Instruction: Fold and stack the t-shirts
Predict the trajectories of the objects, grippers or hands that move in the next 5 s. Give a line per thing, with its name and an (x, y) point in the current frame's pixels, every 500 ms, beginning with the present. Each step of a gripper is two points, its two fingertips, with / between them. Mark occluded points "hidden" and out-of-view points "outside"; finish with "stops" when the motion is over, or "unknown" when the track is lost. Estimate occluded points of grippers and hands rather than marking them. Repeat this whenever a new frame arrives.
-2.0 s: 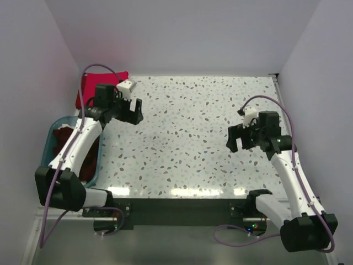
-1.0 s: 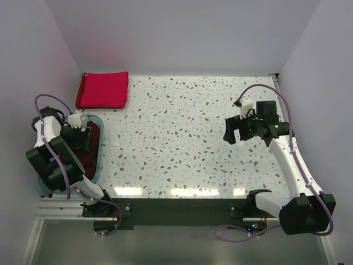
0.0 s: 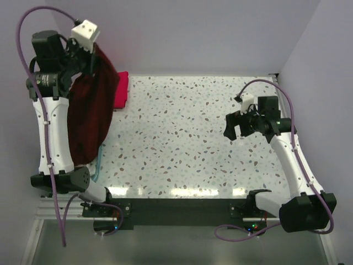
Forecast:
dark red t-shirt: (91, 108) (164, 51) (170, 120) (167, 130) (167, 130) (171, 131) (186, 139) (186, 139) (188, 140) (193, 141) (195, 141)
robot's left gripper: (98, 58)/(98, 58) (137, 7)/(137, 8) (106, 71)/(125, 75) (120, 110)/(133, 115) (125, 118)/(138, 124) (123, 116)/(136, 122) (124, 119)/(136, 124) (125, 123)/(138, 127) (129, 125)/(133, 126) (124, 139)/(124, 139) (123, 137)/(123, 137)
robot's right gripper: (224, 134)/(240, 127) (228, 131)/(245, 124) (230, 132)/(247, 123) (222, 135)/(235, 126) (211, 121)/(219, 114) (231, 134)/(231, 134) (227, 134)/(231, 125) (206, 122)/(211, 116) (214, 127)/(214, 127) (248, 143)/(248, 143) (233, 118)/(237, 113)

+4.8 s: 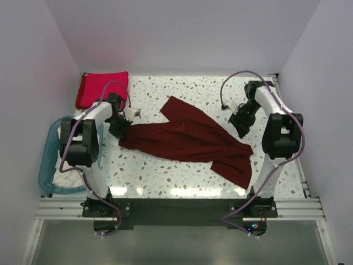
dark red t-shirt: (195, 141) (196, 142) (197, 142) (199, 143) (201, 144) (201, 144) (201, 144) (201, 144) (201, 143) (202, 138) (205, 96)
robot's left gripper: (123, 141)/(123, 141) (123, 135)/(124, 135) (124, 132)/(125, 132) (125, 131)/(130, 134) (125, 116)/(136, 119) (120, 111)/(131, 114) (125, 118)/(131, 121) (127, 120)/(132, 124) (127, 118)/(132, 122) (132, 117)/(132, 117) (124, 56)/(124, 56)
robot's right gripper: (240, 137)/(243, 131) (202, 105)/(207, 100) (201, 110)/(201, 110) (239, 125)/(243, 120) (237, 106)/(245, 102) (225, 110)/(233, 106) (221, 109)/(222, 108) (222, 109)/(222, 109) (223, 109)/(223, 109) (229, 107)/(229, 107) (267, 41)/(267, 41)

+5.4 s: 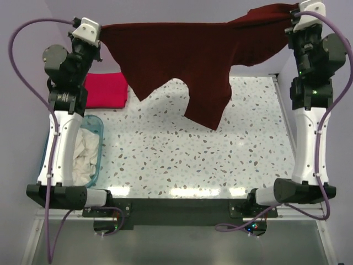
dark red t-shirt: (196, 60) (196, 77) (191, 119) (190, 145) (192, 136) (194, 129) (194, 131) (194, 133) (194, 136) stops
robot's left gripper: (98, 29)/(98, 29) (57, 40)/(57, 40) (74, 35)/(74, 35) (132, 99)/(132, 99) (140, 86)/(140, 86) (142, 82)/(142, 82) (141, 87)/(141, 87) (138, 88)/(138, 88) (138, 93)/(138, 94) (130, 96)/(131, 103) (143, 95)/(145, 102)
robot's right gripper: (299, 14)/(299, 14) outside (323, 23)/(323, 23) (250, 94)/(250, 94) (245, 80)/(245, 80) (242, 77)/(242, 77) (246, 82)/(246, 82) (245, 94)/(245, 94) (241, 111)/(241, 111) (244, 116)/(248, 107) (239, 112)/(243, 109)

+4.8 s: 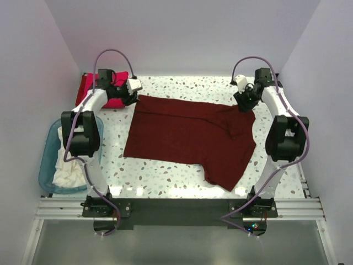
robot's left gripper: (138, 93)/(140, 100) (189, 105)/(189, 114) (230, 128)/(227, 136) (233, 129)/(230, 135) (234, 129)/(232, 132) (232, 135)/(232, 135) (231, 137)/(231, 137) (230, 139)/(230, 139) (229, 138)/(229, 138) (229, 141)/(229, 141) (227, 144)/(225, 148)
robot's right gripper: (240, 111)/(243, 107) (248, 110)/(254, 110) (251, 116)/(255, 117) (249, 114)/(251, 115) (249, 115)/(250, 116) (249, 115)/(250, 115) (250, 114)/(250, 114) (251, 115)/(251, 115) (253, 115)/(253, 115) (256, 114)/(256, 114) (257, 114)/(257, 114)

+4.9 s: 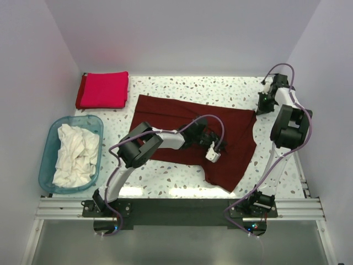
robot's left gripper: (227, 144)/(225, 147) (228, 105)/(226, 115) (222, 118)/(221, 127) (225, 114)/(224, 122) (224, 116)/(224, 123) (221, 115)/(222, 120) (221, 116)/(222, 120) (220, 118)/(221, 122) (220, 125)/(220, 125) (216, 125)/(216, 125) (209, 132)/(209, 132)
robot's right gripper: (257, 114)/(257, 114) (257, 104)/(257, 104) (247, 109)/(248, 109) (247, 113)/(247, 113) (247, 113)/(248, 113) (247, 114)/(248, 114) stops

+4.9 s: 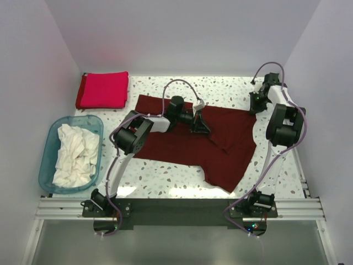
dark red t-shirt: (194, 139) (195, 136) (195, 131) (194, 128) (194, 128) (196, 125) (197, 120) (198, 118) stops
robot's left gripper: (210, 131)/(210, 131) (205, 134)/(205, 137) (185, 106)/(191, 119) (153, 96)/(165, 106) (137, 110)/(151, 117) (141, 103)/(146, 105) (149, 99)/(158, 106) (222, 131)/(216, 146) (233, 153)/(224, 164) (231, 152)/(224, 160) (240, 143)/(233, 152)
robot's right gripper: (250, 114)/(250, 114) (250, 112)/(251, 112) (240, 95)/(241, 95) (242, 88)/(247, 86) (234, 107)/(237, 106) (239, 104)/(242, 103) (241, 99)/(249, 96) (257, 124)/(260, 124) (248, 129)/(250, 129) stops

